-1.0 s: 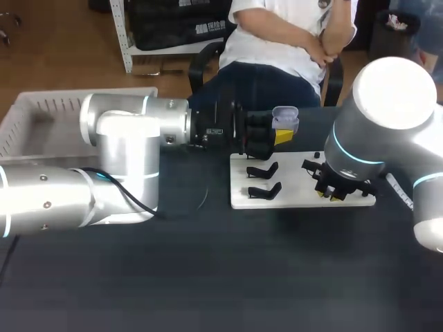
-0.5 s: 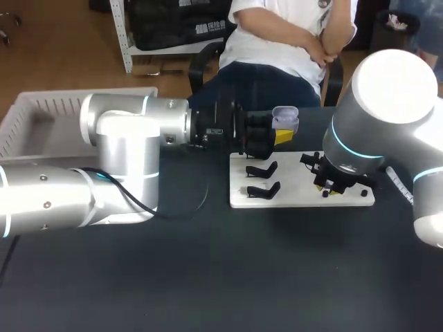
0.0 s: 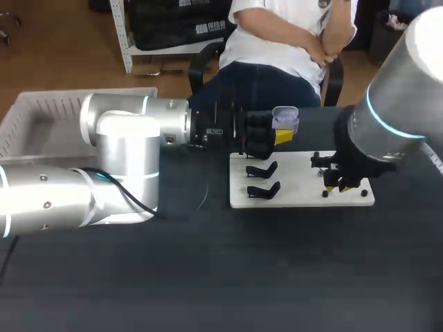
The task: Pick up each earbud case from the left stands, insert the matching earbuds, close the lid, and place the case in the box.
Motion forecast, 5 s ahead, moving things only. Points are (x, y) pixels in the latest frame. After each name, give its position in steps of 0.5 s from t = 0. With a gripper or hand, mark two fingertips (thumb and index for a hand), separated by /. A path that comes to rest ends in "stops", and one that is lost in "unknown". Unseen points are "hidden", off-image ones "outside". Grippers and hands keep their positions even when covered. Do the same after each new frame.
robot's right gripper: (332, 188)/(340, 189) (326, 176)/(333, 173) (323, 160)/(330, 157) (308, 147)/(315, 144) (290, 118)/(297, 115) (284, 116)/(290, 113) (283, 117)/(289, 113) (281, 118)/(288, 115) stops

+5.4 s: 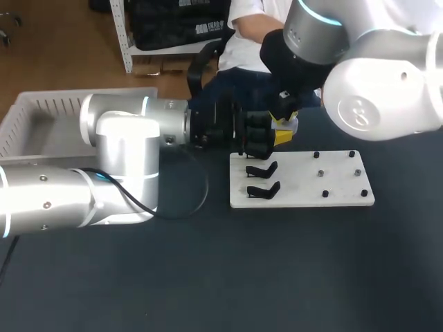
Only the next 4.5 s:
lavender earbud case: (285, 122) (285, 122) (285, 122) (285, 122) (285, 122) (285, 122) (285, 124) (284, 122) (217, 83) (136, 92)
human hand on the left: outside outside outside outside outside outside outside outside (341, 48)/(341, 56) (303, 84)/(300, 95)
human hand on the right: outside outside outside outside outside outside outside outside (379, 29)/(381, 38) (316, 82)/(322, 92)
robot's left gripper: (290, 126)/(291, 133) (290, 126)/(291, 133) (290, 126)/(291, 133) (290, 126)/(291, 133) (290, 126)/(291, 133) (290, 126)/(291, 133) (290, 126)/(291, 133) (289, 124)/(290, 131) (221, 84)/(224, 92) (136, 86)/(139, 93)
robot's right gripper: (280, 121)/(286, 118) (277, 123)/(288, 118) (275, 122)/(288, 116) (274, 100)/(288, 94) (287, 94)/(302, 90) (284, 105)/(300, 102) (285, 113)/(302, 110) (307, 104)/(327, 103) (324, 136)/(369, 138) (330, 150)/(378, 152)

